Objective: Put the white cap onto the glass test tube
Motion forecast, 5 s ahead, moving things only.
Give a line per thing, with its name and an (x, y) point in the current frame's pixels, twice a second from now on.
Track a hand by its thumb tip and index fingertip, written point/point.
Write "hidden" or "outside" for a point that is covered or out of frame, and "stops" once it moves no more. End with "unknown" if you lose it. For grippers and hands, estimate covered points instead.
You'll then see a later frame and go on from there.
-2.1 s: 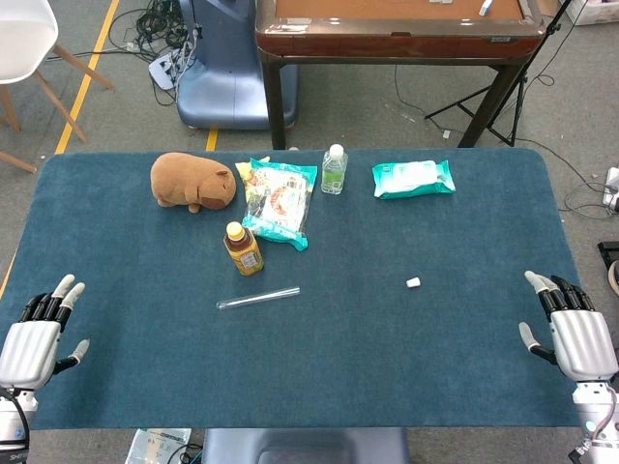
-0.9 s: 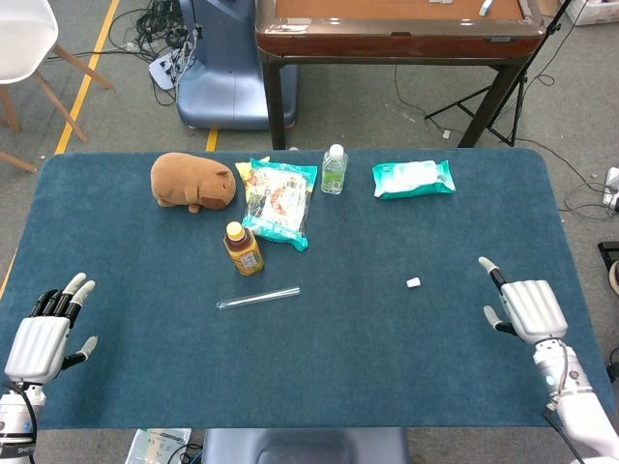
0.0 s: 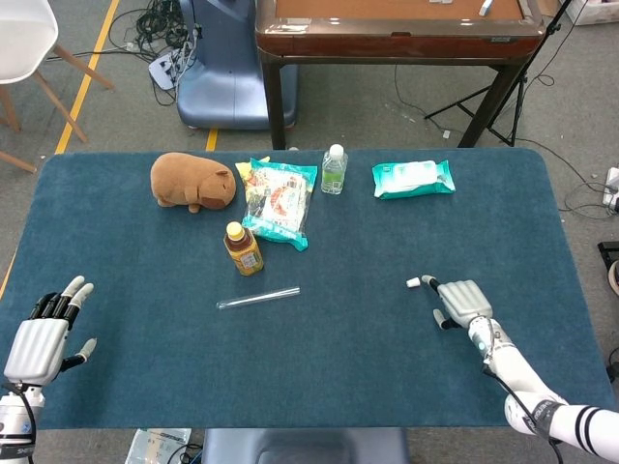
white cap: (413, 282) (410, 283) (402, 285) stops
right robot hand: (435, 311)/(424, 278) (428, 312)/(417, 280) (422, 314)/(406, 282) (420, 307)/(406, 272) (415, 299)/(413, 271) (409, 293)/(408, 273) (402, 293)/(402, 277) (399, 291)/(401, 279) stops

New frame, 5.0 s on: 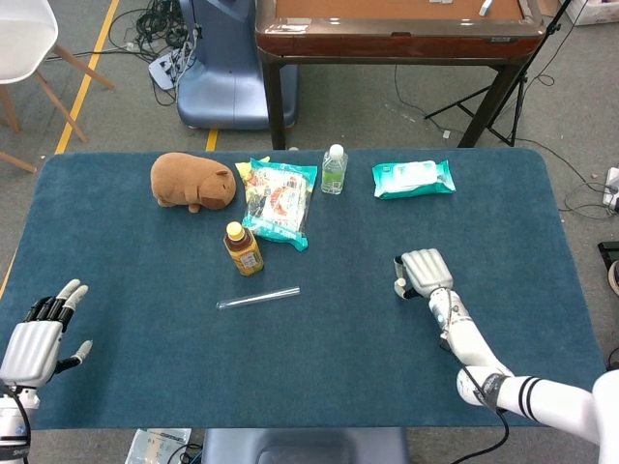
white cap: (400, 282) (427, 257) (462, 248) (476, 253) (482, 256) (485, 258) (486, 258) (482, 260) (490, 262) stops
glass test tube: (258, 298) (258, 298) (258, 298) (258, 298) (258, 298) (257, 301) (254, 306) (229, 299) (230, 299) stops
left robot hand: (91, 341)/(86, 286) (126, 319)/(135, 283) (192, 303)/(200, 283) (218, 305)/(225, 287) (226, 310)/(232, 291) (224, 311)/(230, 295) (221, 311)/(225, 298) (197, 307)/(204, 289) (221, 308)/(228, 289) (231, 310)/(237, 293) (236, 312)/(240, 298)
right robot hand: (397, 287)/(399, 276) (423, 261)/(428, 250) (458, 254)/(465, 243) (471, 258)/(478, 246) (479, 262)/(485, 250) (481, 263)/(488, 252) (483, 264)/(489, 252) (478, 266)/(485, 254) (486, 268)/(493, 255) (491, 269)/(499, 256) (491, 269)/(499, 256)

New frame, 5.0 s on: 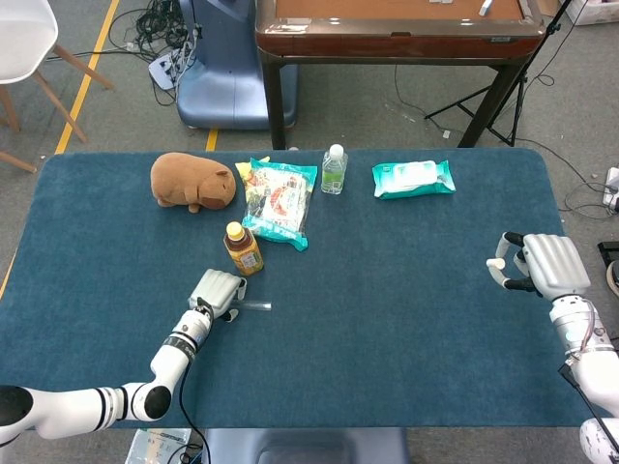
white cap: (495, 263) (496, 264) (486, 265) (431, 272) (353, 291) (323, 301) (317, 304) (315, 304) (318, 305) (326, 310) (308, 309)
glass test tube: (231, 304) (229, 304) (227, 305) (231, 307) (247, 312) (262, 313) (266, 314) (266, 314) (268, 314) (275, 312) (258, 306)
left robot hand: (236, 312)/(240, 298) (234, 311)/(237, 298) (234, 312)/(236, 299) (245, 313)/(246, 299) (265, 316)/(266, 302) (282, 317)/(282, 303) (289, 319)/(289, 305) (290, 319)/(290, 305) (291, 318)/(290, 305) (289, 320)/(289, 305) (270, 314)/(271, 299)
right robot hand: (491, 269)/(499, 256) (492, 270)/(500, 257) (482, 270)/(489, 259) (428, 278)/(433, 265) (352, 298)/(353, 285) (323, 309)/(323, 294) (317, 310)/(317, 297) (314, 311)/(314, 297) (313, 310)/(312, 295) (315, 308)/(303, 284) (342, 295)/(327, 264)

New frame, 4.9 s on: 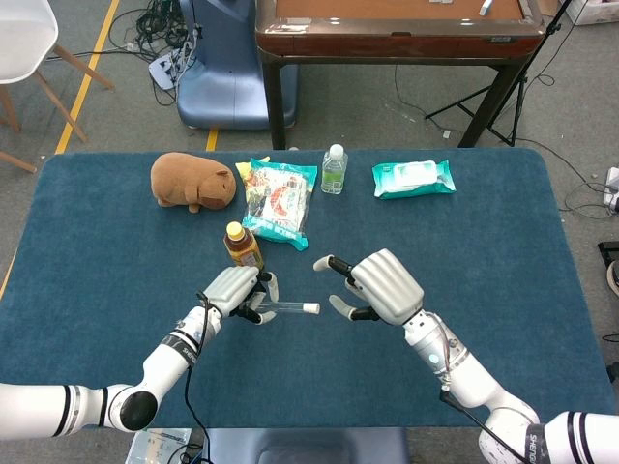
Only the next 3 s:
white cap: (311, 308) (293, 309) stops
left robot hand: (274, 314)/(275, 300) (257, 311)/(258, 298) (262, 313)/(263, 301) (259, 315)/(266, 294) (193, 304)/(198, 282) (129, 305)/(131, 277) (112, 317)/(112, 284)
right robot hand: (332, 299)/(316, 268) (384, 281)/(371, 248) (399, 278)/(387, 245) (408, 275)/(398, 240) (482, 276)/(478, 241) (523, 292)/(523, 255) (529, 301)/(530, 263)

